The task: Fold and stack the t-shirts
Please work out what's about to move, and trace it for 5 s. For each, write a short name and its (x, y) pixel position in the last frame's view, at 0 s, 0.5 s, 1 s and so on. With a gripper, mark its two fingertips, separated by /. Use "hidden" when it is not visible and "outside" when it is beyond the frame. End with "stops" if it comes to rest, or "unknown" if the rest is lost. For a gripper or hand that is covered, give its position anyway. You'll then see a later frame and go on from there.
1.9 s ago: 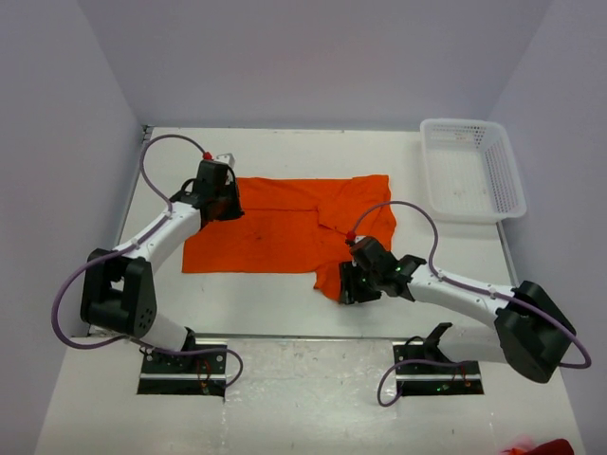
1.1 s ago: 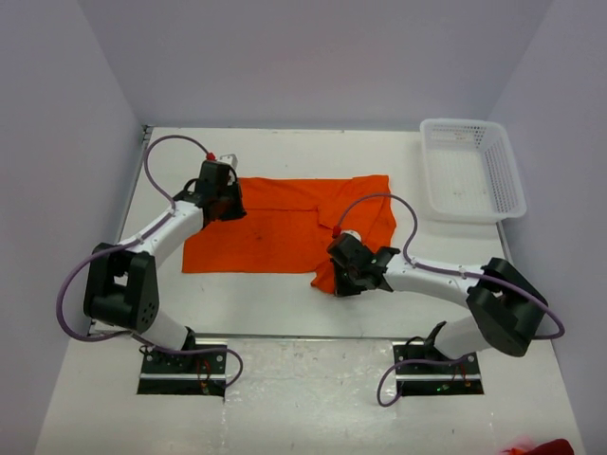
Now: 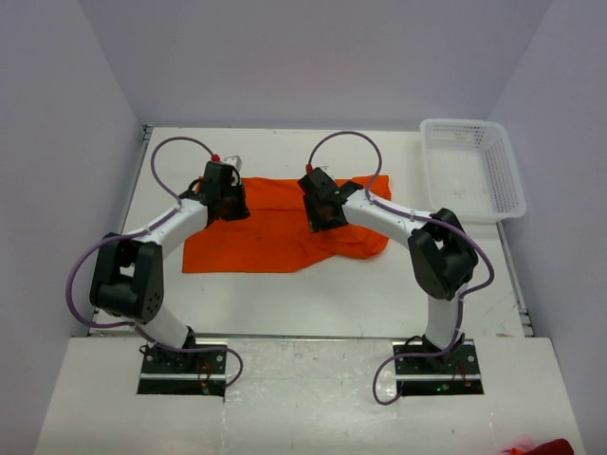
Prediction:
robot's left gripper: (249, 214)/(249, 214) (250, 214)/(250, 214) (250, 215)/(250, 215) (250, 217)/(250, 217) (250, 217)/(250, 217) (251, 219)/(251, 219) (249, 219)/(249, 219) (241, 235)/(243, 234) (229, 235)/(233, 233) stops
robot's right gripper: (318, 228)/(333, 224) (320, 233)/(329, 230) (316, 231)/(324, 228) (322, 232)/(329, 230) (326, 238)/(334, 235) (326, 240)/(331, 238) (330, 235)/(331, 235) (331, 223)/(331, 223) (325, 230)/(336, 226) (317, 238)/(327, 234) (316, 242)/(326, 238)

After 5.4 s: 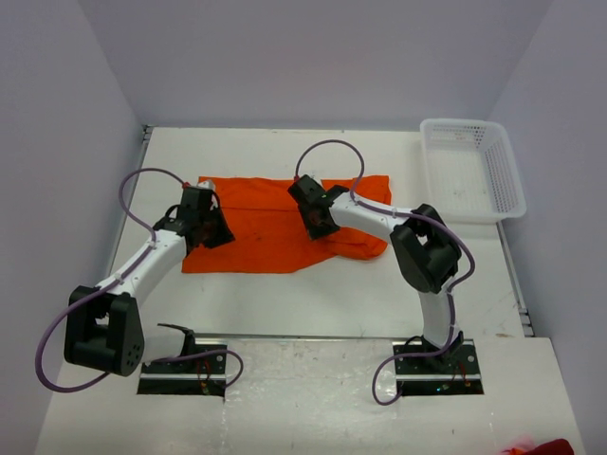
robot's left gripper: (232, 239)/(233, 238) (229, 238)/(231, 237) (228, 239)/(231, 238) (216, 241)/(221, 238) (215, 246)/(218, 245) (192, 260)/(201, 254) (182, 268)/(191, 262) (181, 272)/(191, 266) (188, 267)/(188, 267) (199, 261)/(199, 261) (194, 262)/(194, 262)
robot's right gripper: (318, 236)/(328, 232) (324, 237)/(331, 234) (329, 235)/(329, 235) (329, 228)/(329, 228) (329, 227)/(329, 227) (330, 231)/(330, 231) (330, 233)/(330, 233) (330, 232)/(330, 232) (336, 230)/(336, 230) (374, 233)/(374, 233) (390, 252)/(390, 252)

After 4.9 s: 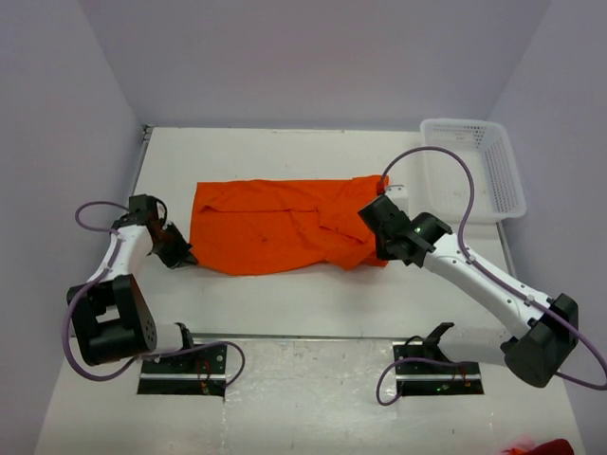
robot's left gripper: (197, 262)/(197, 262) (189, 258)/(189, 258) (178, 248)/(178, 248) (177, 233)/(177, 233) (190, 214)/(190, 214) (193, 206)/(193, 206) (180, 190)/(199, 180) (223, 171)/(233, 169) (234, 185)/(239, 184) stops
robot's right gripper: (389, 249)/(389, 249) (390, 253)/(390, 253) (391, 244)/(391, 244) (378, 218)/(378, 218) (376, 206)/(376, 206) (374, 195)/(374, 195) (369, 182)/(374, 182) (346, 194)/(362, 192) (331, 215)/(345, 215) (331, 216)/(340, 221) (330, 214)/(337, 219)

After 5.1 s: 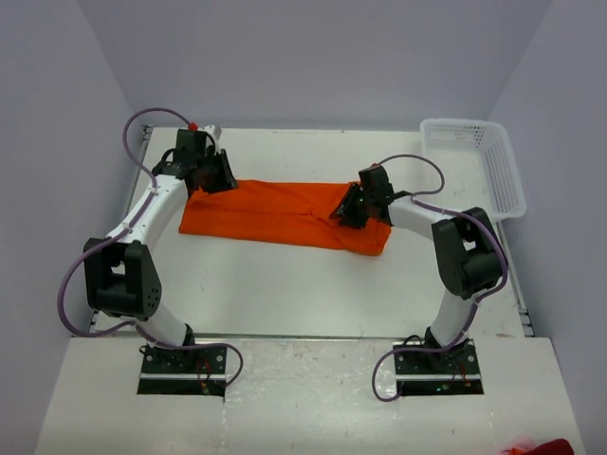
robot's left gripper: (233, 187)/(238, 186) (233, 190)/(238, 189) (233, 191)/(238, 190) (236, 195)/(241, 194) (318, 220)/(318, 220) (338, 223)/(338, 223) (339, 228)/(339, 228) (340, 230)/(340, 230) (340, 231)/(340, 231) (342, 229)/(342, 229) (344, 209)/(344, 209)
robot's right gripper: (331, 216)/(339, 222) (337, 221)/(344, 226) (333, 212)/(333, 212) (317, 186)/(333, 192) (359, 219)/(359, 219) (365, 237)/(384, 241) (369, 245)/(384, 249) (382, 242)/(382, 242) (380, 238)/(393, 242) (376, 218)/(390, 222) (361, 210)/(370, 213)

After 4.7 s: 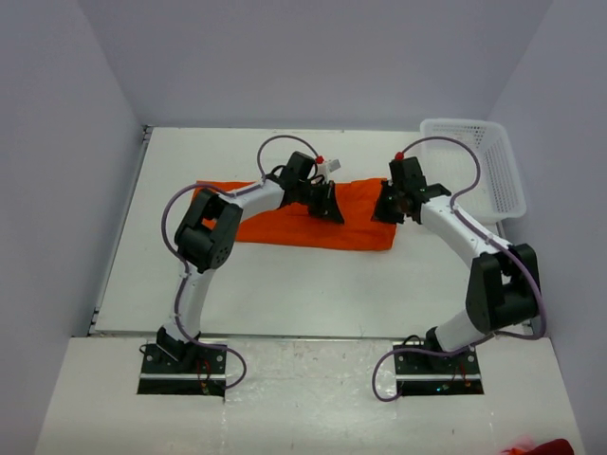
robot's left gripper: (344, 222)/(344, 222) (341, 211)/(341, 211) (337, 210)/(337, 210) (337, 210)/(337, 210) (335, 209)/(335, 209) (333, 205)/(333, 205) (331, 207)/(331, 207) (331, 207)/(331, 207) (330, 208)/(330, 208) (281, 187)/(281, 187) (271, 169)/(271, 169)
robot's right gripper: (373, 218)/(373, 218) (363, 198)/(372, 200) (372, 205)/(380, 207) (369, 200)/(372, 201) (367, 199)/(372, 201) (369, 205)/(372, 206) (373, 201)/(373, 201) (372, 190)/(372, 190) (363, 177)/(374, 179) (365, 179)/(365, 179) (330, 213)/(330, 213)

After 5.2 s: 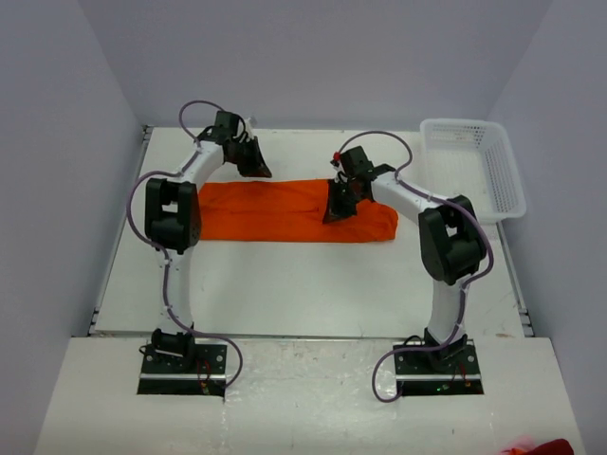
orange t-shirt: (295, 210) (295, 210) (294, 216) (292, 229) (290, 242) (303, 242) (303, 242) (303, 241) (301, 239) (292, 233) (283, 227)
robot's left gripper: (271, 176)/(271, 176) (265, 184)/(265, 184) (264, 189)/(264, 189) (261, 205)/(261, 205) (252, 236)/(252, 236) (271, 243)/(271, 243) (314, 191)/(314, 191) (333, 204)/(333, 204) (317, 197)/(317, 197) (299, 190)/(299, 190) (274, 183)/(274, 183)
robot's right gripper: (324, 221)/(324, 221) (300, 224)/(300, 224) (292, 232)/(292, 232) (300, 245)/(300, 245) (316, 250)/(316, 250) (339, 246)/(339, 246) (341, 226)/(341, 226) (351, 244)/(351, 244) (356, 244)/(356, 244) (348, 247)/(348, 247) (299, 284)/(299, 284)

